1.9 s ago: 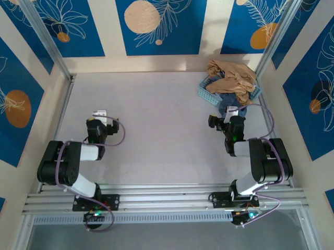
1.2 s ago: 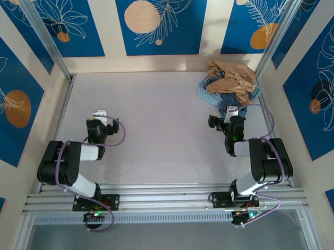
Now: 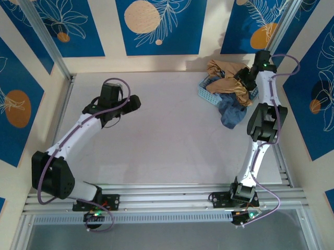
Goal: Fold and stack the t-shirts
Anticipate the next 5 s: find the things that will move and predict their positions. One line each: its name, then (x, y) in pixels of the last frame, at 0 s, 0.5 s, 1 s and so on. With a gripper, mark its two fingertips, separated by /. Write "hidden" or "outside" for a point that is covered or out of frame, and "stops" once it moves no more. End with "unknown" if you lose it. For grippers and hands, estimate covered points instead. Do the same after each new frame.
tan t-shirt with cartoon print: (233, 80) (219, 74) (196, 76) (154, 108) (154, 126) (154, 130) (155, 133) (155, 133) (146, 117) (139, 87) (157, 116)
robot's left gripper: (123, 108)/(137, 102) (123, 111)/(136, 105) (117, 109)/(132, 103) (105, 108)/(122, 99) (109, 122)/(123, 110) (121, 123)/(131, 109) (122, 124)/(131, 111) (123, 116)/(129, 105) (131, 76)/(131, 76) (146, 38)/(146, 37) (182, 114)/(195, 112)
robot's right gripper: (237, 79)/(244, 86) (230, 57)/(230, 57) (185, 9)/(186, 9) (150, 58)/(150, 58) (155, 79)/(155, 80) (150, 131)/(150, 131) (144, 149)/(144, 149) (145, 151)/(145, 151) (148, 134)/(148, 134) (133, 133)/(135, 132) (184, 118)/(190, 120)

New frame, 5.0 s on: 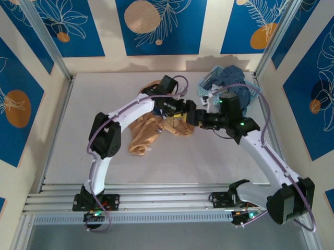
tan t-shirt with cartoon print: (157, 116) (157, 114) (157, 111) (158, 109) (151, 104) (149, 105) (149, 112) (149, 117) (148, 117) (148, 117) (145, 116)
robot's left gripper: (183, 114)/(195, 111) (122, 127)/(134, 115) (126, 131)/(135, 122) (132, 112)/(132, 112) (116, 81)/(116, 81) (116, 89)/(116, 89) (128, 124)/(138, 117) (139, 140)/(148, 135) (142, 142)/(150, 140) (134, 130)/(134, 130) (92, 130)/(92, 130)
robot's right gripper: (183, 118)/(189, 120) (183, 121)/(191, 128) (188, 130)/(195, 135) (193, 121)/(193, 121) (198, 97)/(198, 98) (202, 115)/(202, 115) (199, 130)/(199, 130) (200, 130)/(200, 130) (200, 130)/(200, 130) (200, 128)/(201, 129) (198, 127)/(199, 127)

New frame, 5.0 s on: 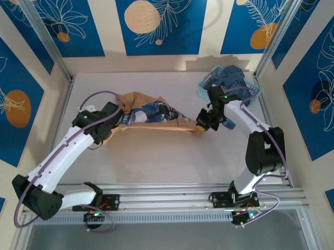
tan t-shirt with cartoon print: (145, 116) (138, 137) (138, 137) (139, 131) (141, 125) (142, 123) (140, 121) (135, 107) (130, 102) (135, 93) (128, 55)
robot's left gripper: (91, 130)/(91, 130) (81, 134)/(81, 134) (85, 135)/(85, 135) (93, 138)/(93, 138) (99, 145)/(99, 145) (100, 145)/(100, 145) (101, 144)/(101, 144) (86, 96)/(86, 96) (42, 59)/(42, 59) (74, 49)/(74, 49) (56, 17)/(56, 17)
robot's right gripper: (198, 128)/(198, 128) (196, 145)/(203, 151) (165, 149)/(174, 153) (174, 134)/(176, 135) (195, 126)/(202, 130) (194, 136)/(199, 142) (194, 134)/(195, 134) (191, 78)/(191, 78) (201, 59)/(201, 60) (183, 38)/(183, 38) (201, 20)/(201, 21)

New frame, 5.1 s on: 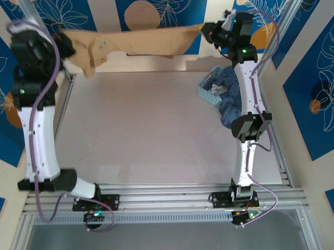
tan t-shirt with cartoon print: (125, 46) (132, 103) (135, 113) (140, 120) (141, 117) (141, 114) stops
robot's left gripper: (65, 35)/(65, 35) (117, 145)/(117, 145) (110, 164)/(110, 164) (104, 170)/(104, 170) (106, 141)/(106, 141) (107, 119)/(107, 119) (106, 107)/(106, 107) (105, 103)/(108, 103) (81, 127)/(92, 120) (85, 143)/(91, 134) (90, 137)/(90, 136)
robot's right gripper: (199, 27)/(199, 28) (188, 109)/(189, 109) (196, 130)/(196, 130) (201, 143)/(202, 143) (200, 137)/(200, 137) (197, 124)/(197, 124) (195, 116)/(195, 116) (193, 113)/(195, 115) (197, 116)/(205, 122) (193, 127)/(200, 133) (195, 127)/(197, 129)

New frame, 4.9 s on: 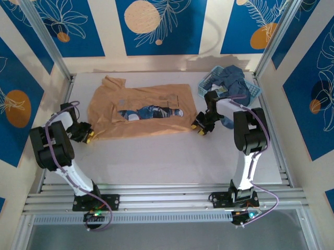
tan t-shirt with cartoon print: (140, 110) (144, 120) (147, 129) (149, 133) stops
robot's left gripper: (90, 140)/(92, 136) (86, 136)/(86, 136) (93, 154)/(93, 154) (83, 152)/(92, 144) (115, 147)/(122, 140) (119, 143)/(123, 140) (127, 136)/(127, 136) (133, 133)/(133, 133) (133, 131)/(137, 130) (127, 124)/(134, 120) (109, 151)/(112, 149)
robot's right gripper: (194, 128)/(198, 132) (197, 126)/(198, 126) (209, 146)/(209, 146) (205, 139)/(214, 144) (180, 123)/(188, 128) (180, 123)/(187, 127) (180, 124)/(186, 128) (181, 124)/(187, 128) (180, 125)/(186, 129) (182, 125)/(188, 129) (196, 136)/(200, 138)

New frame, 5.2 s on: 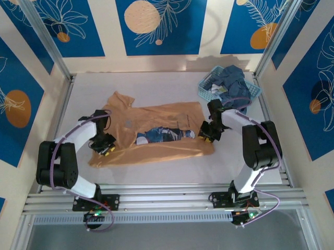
tan t-shirt with cartoon print: (149, 134) (147, 132) (141, 136) stops
light blue plastic basket: (230, 89) (230, 89) (230, 89) (230, 89) (230, 89) (230, 89) (230, 89) (237, 87) (242, 85) stops
dark blue t-shirt: (232, 96) (232, 96) (232, 96) (232, 96) (232, 96) (232, 96) (232, 96) (238, 92) (243, 89) stops
robot's left gripper: (108, 153)/(111, 151) (101, 158)/(103, 156) (88, 162)/(91, 159) (95, 108)/(99, 103) (104, 89)/(109, 85) (110, 95)/(115, 91) (112, 95)/(112, 95) (112, 95)/(112, 95) stops
robot's right gripper: (201, 137)/(205, 139) (204, 135)/(206, 136) (196, 143)/(199, 144) (187, 106)/(192, 108) (183, 97)/(187, 99) (184, 97)/(189, 99) (190, 100)/(197, 103) (209, 89)/(214, 92) (196, 89)/(204, 91) (188, 101)/(195, 103) (187, 103)/(193, 104)

